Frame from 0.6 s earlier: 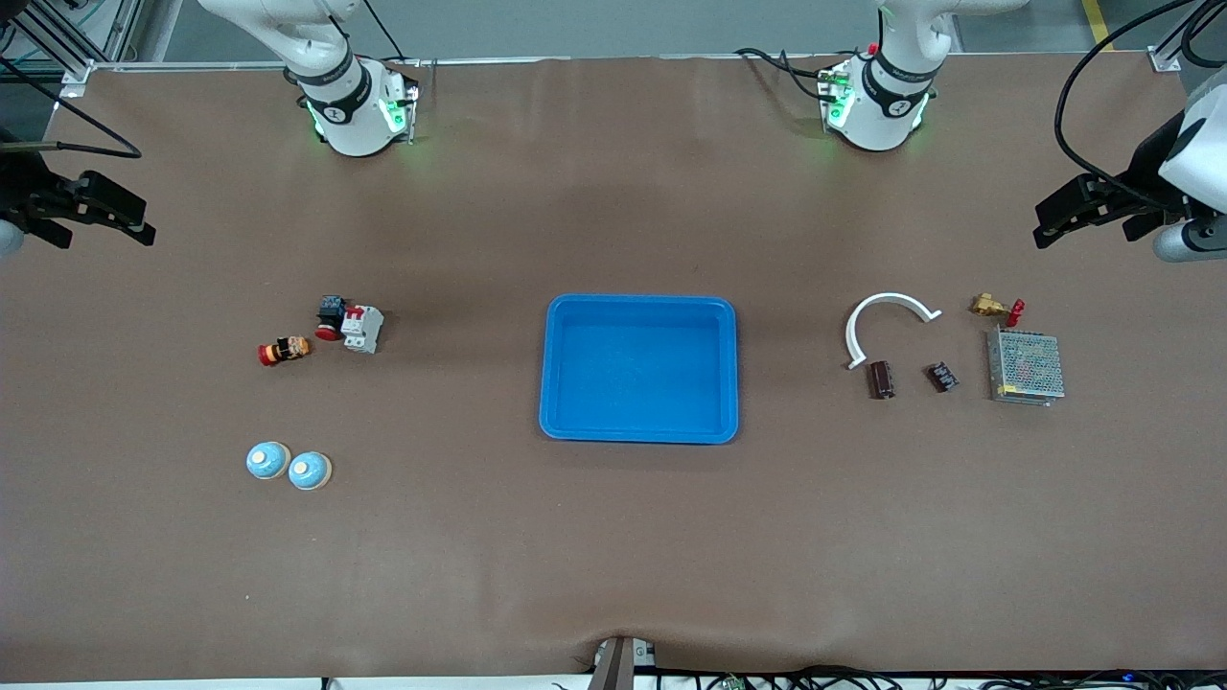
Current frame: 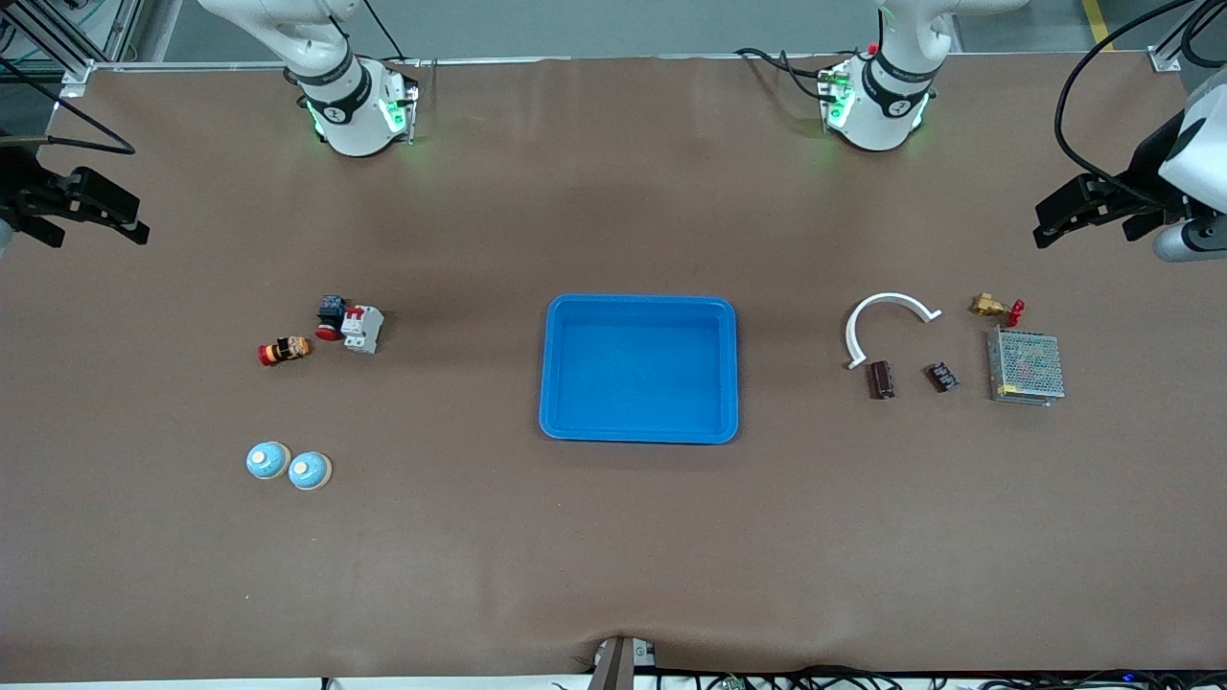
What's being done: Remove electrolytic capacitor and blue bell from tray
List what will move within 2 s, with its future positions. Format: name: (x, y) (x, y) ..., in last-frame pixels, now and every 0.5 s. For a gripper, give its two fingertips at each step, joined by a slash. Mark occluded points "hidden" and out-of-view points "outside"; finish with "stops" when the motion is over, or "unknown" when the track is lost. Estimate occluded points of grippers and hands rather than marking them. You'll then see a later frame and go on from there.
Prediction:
robot's right gripper: (67, 242)/(145, 239) (62, 235)/(141, 232) (51, 232)/(131, 230) stops

